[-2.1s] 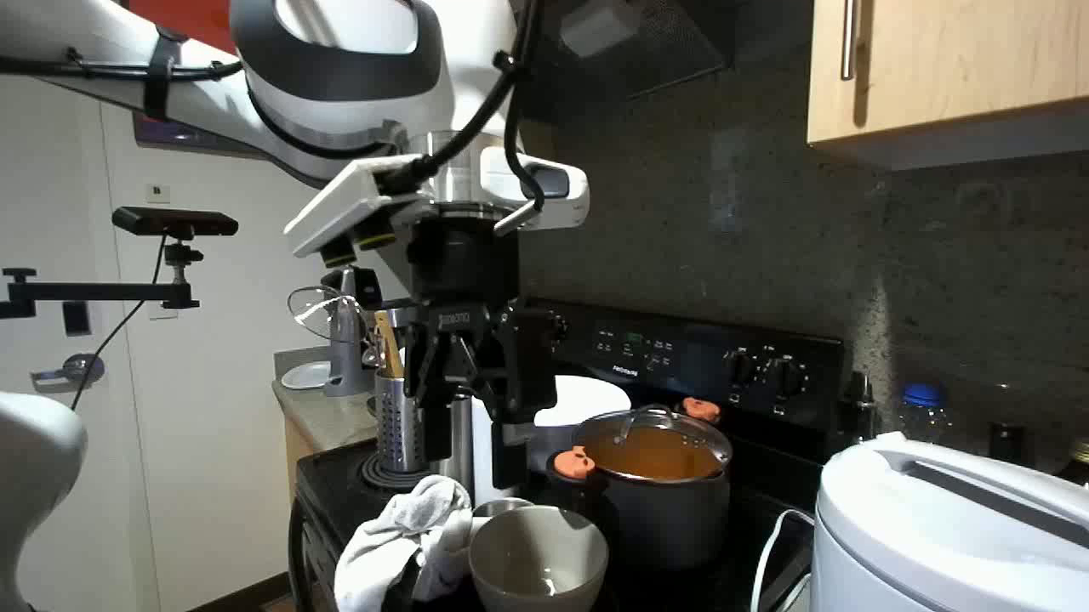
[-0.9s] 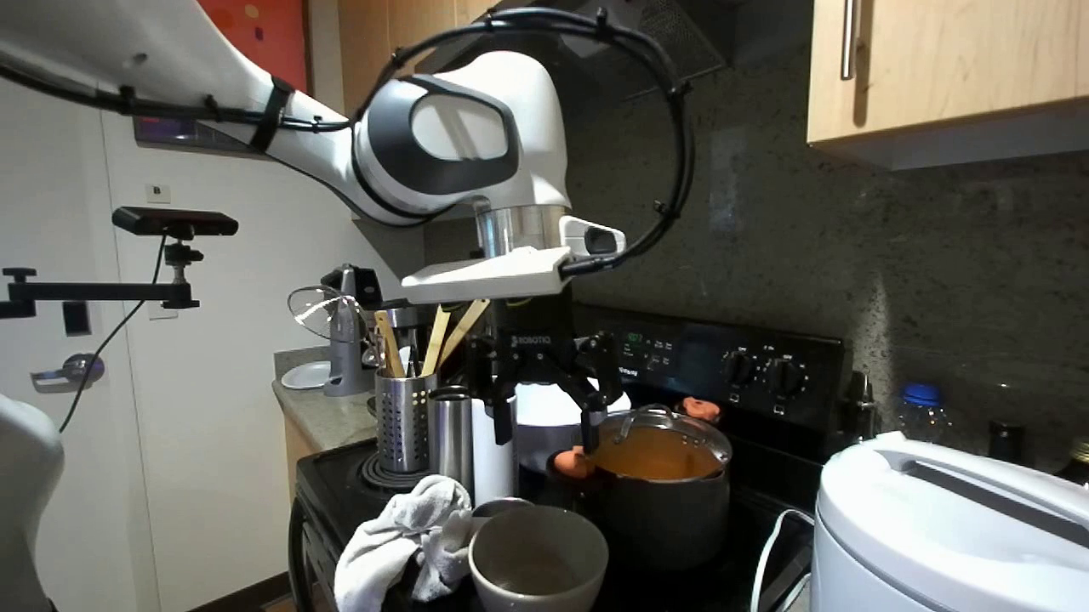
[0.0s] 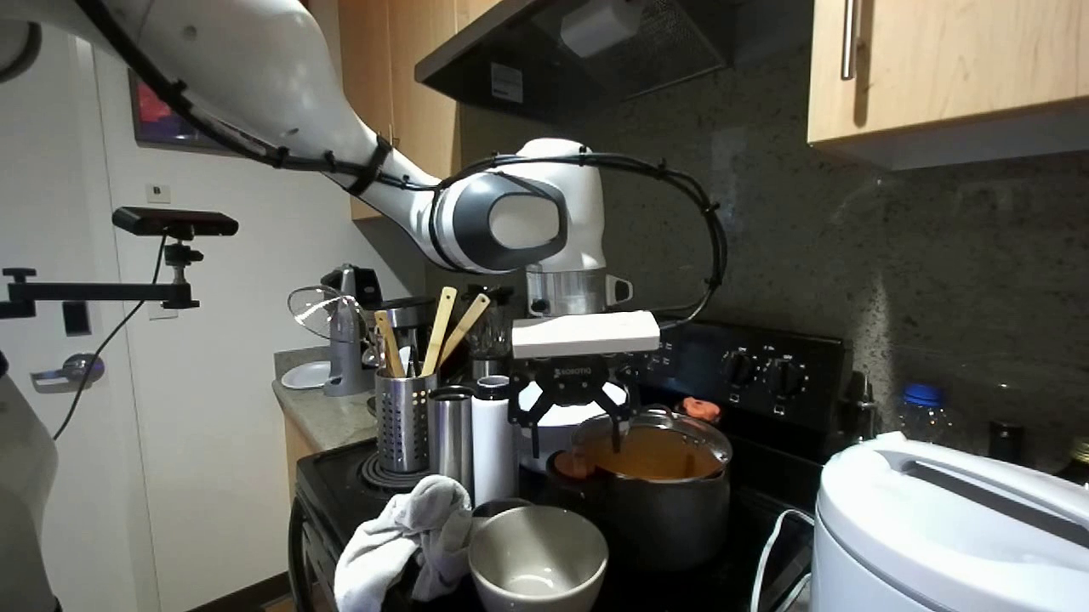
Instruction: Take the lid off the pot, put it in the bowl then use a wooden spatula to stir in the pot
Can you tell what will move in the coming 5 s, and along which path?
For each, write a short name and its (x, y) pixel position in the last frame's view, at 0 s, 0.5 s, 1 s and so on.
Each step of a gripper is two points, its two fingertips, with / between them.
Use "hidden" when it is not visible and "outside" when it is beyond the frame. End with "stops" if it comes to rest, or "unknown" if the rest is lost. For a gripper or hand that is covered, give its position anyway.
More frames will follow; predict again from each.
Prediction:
gripper: (613, 447)/(541, 453) (620, 446)/(556, 454) (604, 457)/(577, 460) (599, 461)/(586, 463) (595, 461)/(583, 464) (590, 461)/(580, 465) (591, 460)/(578, 466) (614, 419)/(569, 433) (622, 387)/(557, 394) (626, 396)/(563, 393) (648, 375)/(588, 373)

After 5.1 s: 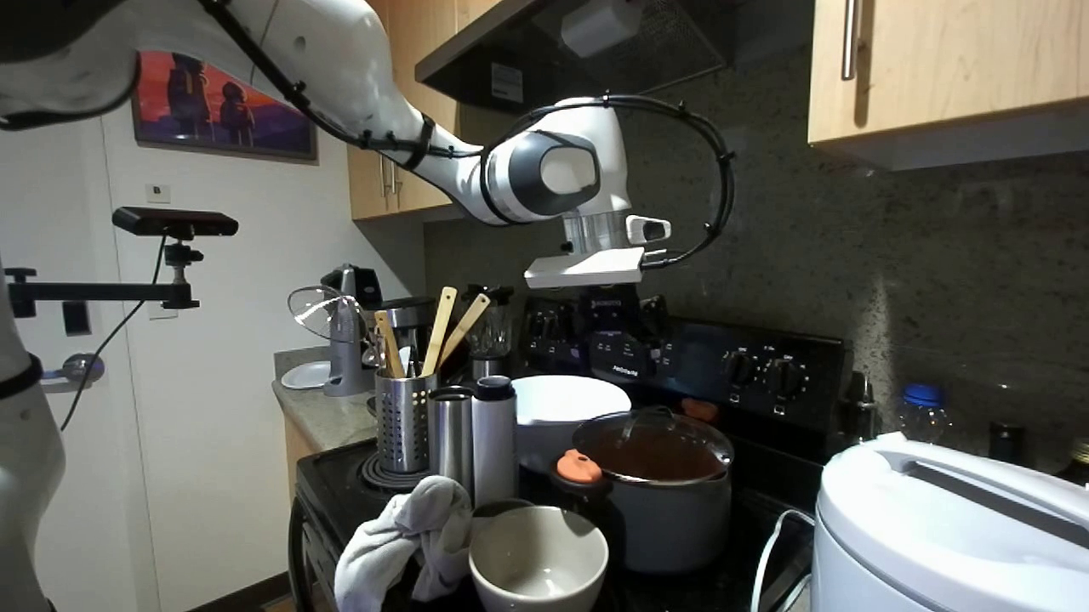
glass pot lid with strainer rim: (653, 447) (653, 447) (653, 447) (655, 447) (653, 442) (647, 432) (602, 377) (568, 360) (544, 356) (544, 370) (547, 397)
gripper: (650, 373)/(590, 372) (658, 392)/(599, 389) (670, 413)/(613, 409) (668, 424)/(637, 422) (658, 420)/(649, 419) (654, 404)/(645, 404) (612, 345)/(603, 346) (567, 327)/(559, 328) (548, 327)/(540, 328) (544, 341)/(537, 343) (554, 356)/(544, 358)

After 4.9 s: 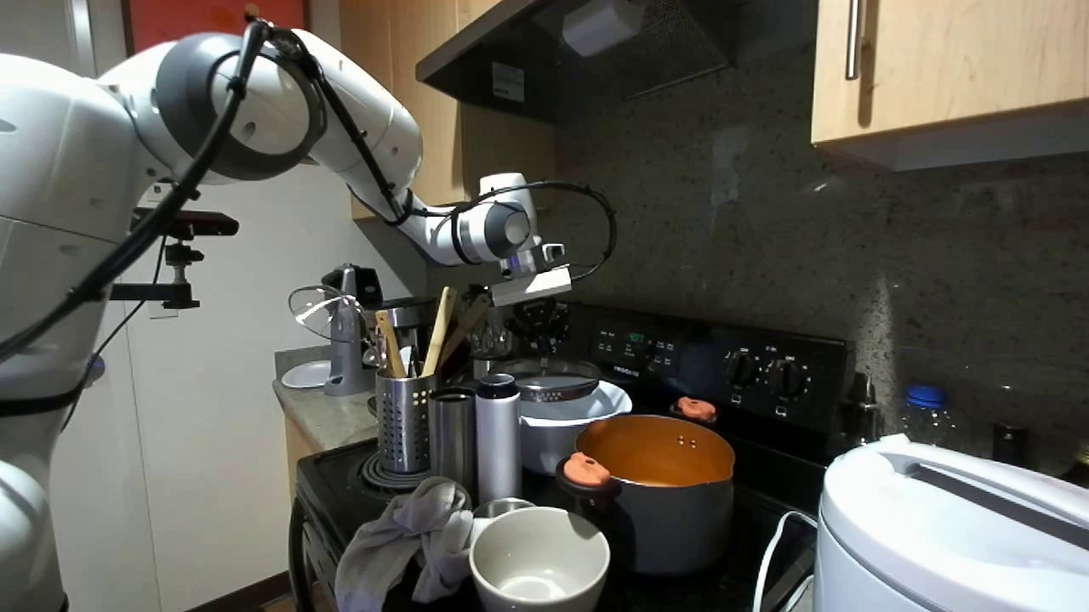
glass pot lid with strainer rim: (544, 381) (549, 407) stops
gripper: (550, 352)/(544, 354) (571, 344)/(545, 351) (567, 321)/(521, 324) (485, 300)/(433, 285) (430, 296)/(377, 277) (443, 323)/(393, 314) (444, 339)/(399, 334) (447, 336)/(418, 334) (463, 328)/(419, 326) (457, 330)/(434, 329) (460, 329)/(447, 328)

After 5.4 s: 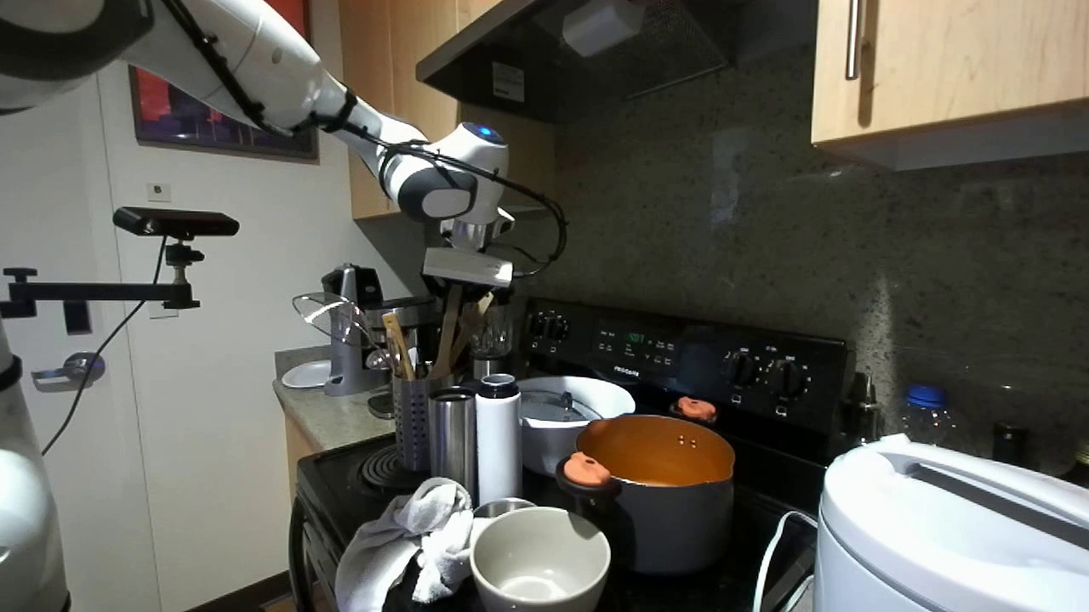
grey pot with orange handles: (652, 490) (652, 490) (652, 490) (652, 490) (652, 490) (652, 490) (641, 489) (629, 488) stops
wooden spatula: (444, 347) (453, 305) (504, 269) (614, 279) (674, 371) (631, 414) (621, 434) (622, 451) (626, 446) (630, 436) (632, 426)
perforated steel utensil holder: (420, 423) (426, 422) (407, 422) (279, 470) hidden hidden hidden hidden hidden hidden hidden
wire skimmer: (352, 343) (363, 336) (313, 359) (251, 549) hidden hidden hidden hidden hidden hidden hidden
gripper: (460, 313)/(446, 311) (465, 274)/(451, 272) (518, 226)/(503, 225) (614, 218)/(598, 221) (689, 303)/(672, 307) (643, 356)/(626, 357) (625, 410)/(610, 410) (637, 409)/(623, 409) (647, 391)/(633, 390) (638, 377)/(625, 375) (650, 356)/(637, 355)

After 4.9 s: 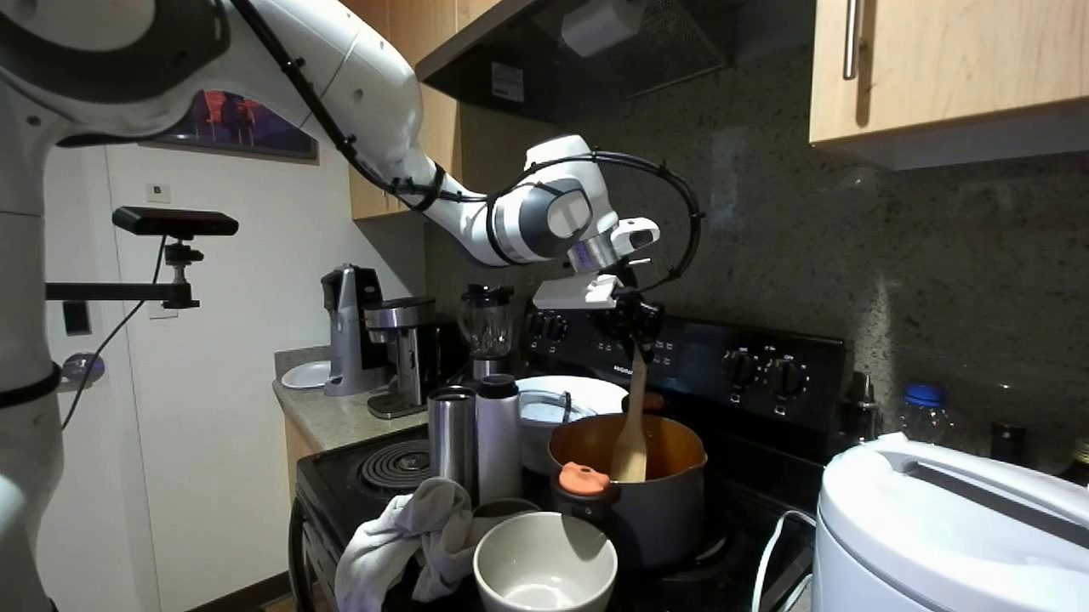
wooden spatula: (633, 427) (626, 421) (625, 413) (626, 405) (628, 392) (620, 346) (602, 323) (600, 336) (605, 364) (605, 384) (601, 394)
gripper: (649, 359)/(636, 358) (646, 350)/(633, 348) (659, 345)/(646, 345) (658, 329)/(645, 329) (645, 333)/(632, 333) (636, 286)/(623, 287) (614, 262)/(602, 261) (610, 294)/(598, 291) (614, 316)/(603, 314) (618, 341)/(597, 336) (627, 359)/(588, 350)

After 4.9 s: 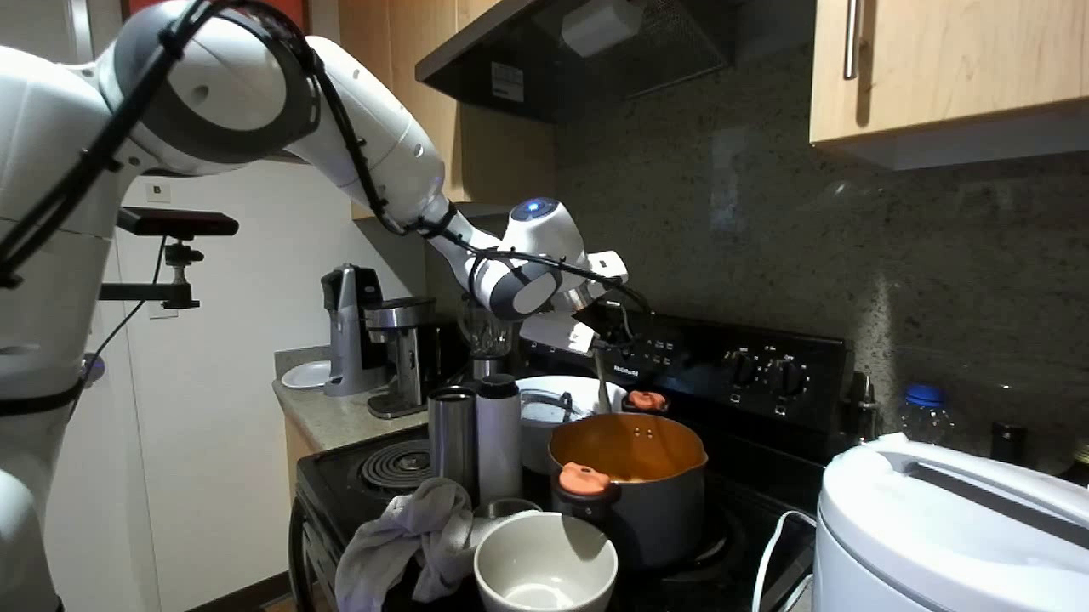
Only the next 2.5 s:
wooden spatula: (602, 393) (597, 398) (591, 404) (583, 409) (571, 411) (568, 411)
gripper: (626, 356)/(589, 347) (627, 368)/(587, 359) (627, 395)/(587, 386) (624, 410)/(583, 401) (636, 425)/(591, 418) (650, 392)/(604, 387)

